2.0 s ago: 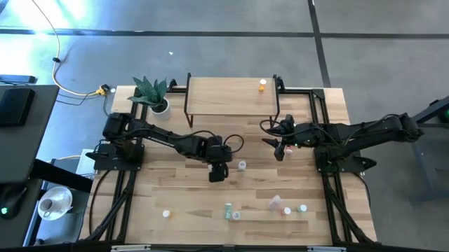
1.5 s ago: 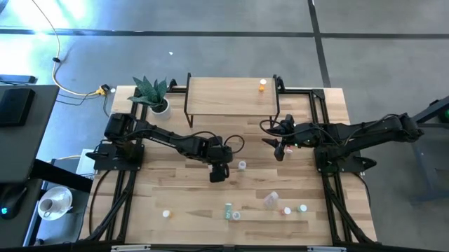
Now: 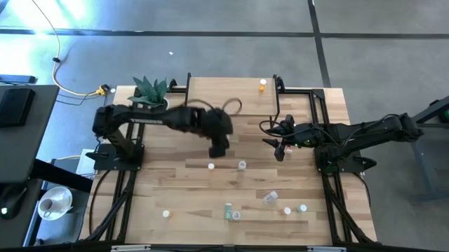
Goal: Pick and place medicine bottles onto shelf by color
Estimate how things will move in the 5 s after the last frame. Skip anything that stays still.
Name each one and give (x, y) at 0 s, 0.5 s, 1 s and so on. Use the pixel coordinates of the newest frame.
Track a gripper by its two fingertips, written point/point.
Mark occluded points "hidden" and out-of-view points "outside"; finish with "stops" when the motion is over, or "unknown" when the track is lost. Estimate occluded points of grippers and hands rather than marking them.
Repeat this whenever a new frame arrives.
robot's left gripper: (227, 133)/(227, 139) (211, 87)/(213, 92) (199, 69)/(203, 72) (199, 76)/(203, 79) (200, 80)/(204, 83) (199, 81)/(203, 84) (199, 80)/(205, 84) (203, 73)/(210, 78) (204, 97)/(209, 104) (209, 123)/(211, 131) (219, 144)/(220, 153)
robot's right gripper: (262, 139)/(265, 131) (262, 139)/(265, 131) (262, 138)/(265, 130) (262, 138)/(266, 130) (263, 138)/(266, 130) (263, 138)/(266, 130) (263, 138)/(266, 130) (263, 138)/(266, 130) (263, 139)/(266, 131) (263, 142)/(266, 134) (260, 148)/(262, 140)

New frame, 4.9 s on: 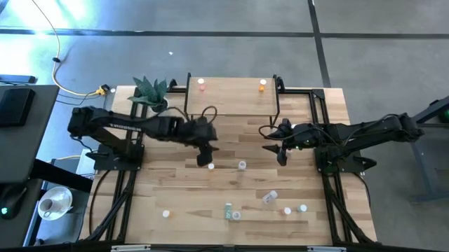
white medicine bottle: (242, 167) (242, 167) (242, 167) (242, 167) (242, 167) (242, 167) (236, 160) (228, 137) (229, 103) (237, 87) (240, 87)
robot's left gripper: (217, 140)/(218, 149) (218, 155)/(218, 164) (219, 162)/(220, 171) (219, 162)/(219, 172) (219, 162)/(219, 171) (219, 162)/(219, 171) (213, 161)/(213, 171) (208, 158)/(208, 168) stops
robot's right gripper: (262, 146)/(263, 138) (254, 160)/(253, 151) (245, 166)/(245, 156) (242, 171)/(241, 160) (240, 170)/(239, 160) (239, 170)/(238, 161) (235, 168)/(235, 162) (220, 138)/(221, 132) (223, 100)/(226, 95) (234, 84)/(236, 78) (240, 85)/(243, 81)

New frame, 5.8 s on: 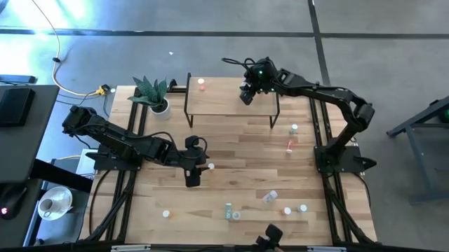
robot's left gripper: (209, 158)/(209, 168) (209, 158)/(209, 168) (208, 160)/(208, 170) (195, 170)/(196, 180) (188, 178)/(188, 188) (191, 175)/(191, 185) (202, 182)/(201, 192) (215, 187)/(213, 197) (226, 203)/(223, 212) (232, 209)/(228, 219) (237, 208)/(233, 220)
robot's right gripper: (240, 88)/(243, 84) (240, 89)/(245, 83) (243, 89)/(247, 82) (250, 122)/(251, 113) (250, 153)/(250, 144) (254, 166)/(255, 156) (255, 172)/(256, 162) (255, 172)/(256, 163) (255, 172)/(256, 163) (254, 175)/(255, 166) (254, 178)/(255, 169)

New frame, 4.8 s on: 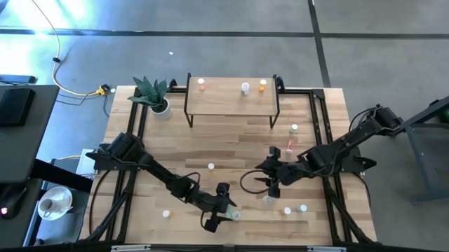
white medicine bottle: (236, 216) (236, 216) (236, 216) (236, 216) (239, 195) (241, 174) (244, 120) (245, 101) stops
robot's left gripper: (236, 207)/(233, 220) (237, 208)/(233, 220) (239, 212)/(235, 224) (241, 211)/(238, 223) (241, 214)/(239, 220) (248, 179)/(247, 186) (251, 111)/(252, 118) (248, 96)/(250, 101) stops

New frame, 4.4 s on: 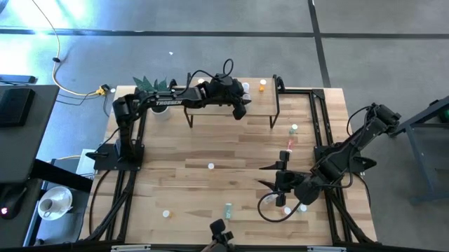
robot's left gripper: (247, 96)/(249, 101) (247, 95)/(250, 102) (245, 89)/(249, 97) (227, 90)/(230, 99) (214, 116)/(215, 126) (203, 137)/(204, 147) (197, 137)/(200, 147) stops
robot's right gripper: (258, 180)/(259, 170) (259, 181)/(260, 170) (259, 181)/(260, 170) (259, 183)/(259, 172) (254, 178)/(255, 168) (243, 175)/(244, 165) (227, 175)/(227, 165) (215, 175)/(215, 166) (211, 169)/(212, 160) stops

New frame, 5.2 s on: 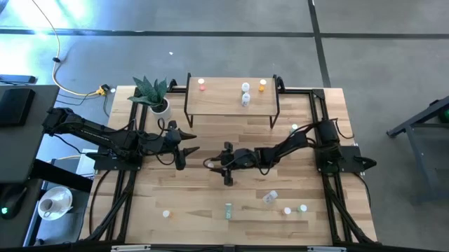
orange bottle with white cap: (211, 167) (211, 167) (211, 167) (211, 167) (211, 164) (215, 151) (234, 130) (266, 105) (271, 90) (262, 95) (262, 97)
robot's right gripper: (210, 170)/(210, 162) (210, 171)/(210, 163) (210, 170)/(210, 164) (210, 169)/(210, 165) (209, 168)/(209, 163) (212, 154)/(212, 149) (231, 130)/(233, 125) (268, 102)/(271, 98) (269, 89)/(273, 86) (259, 94)/(263, 92) (260, 96)/(264, 93)

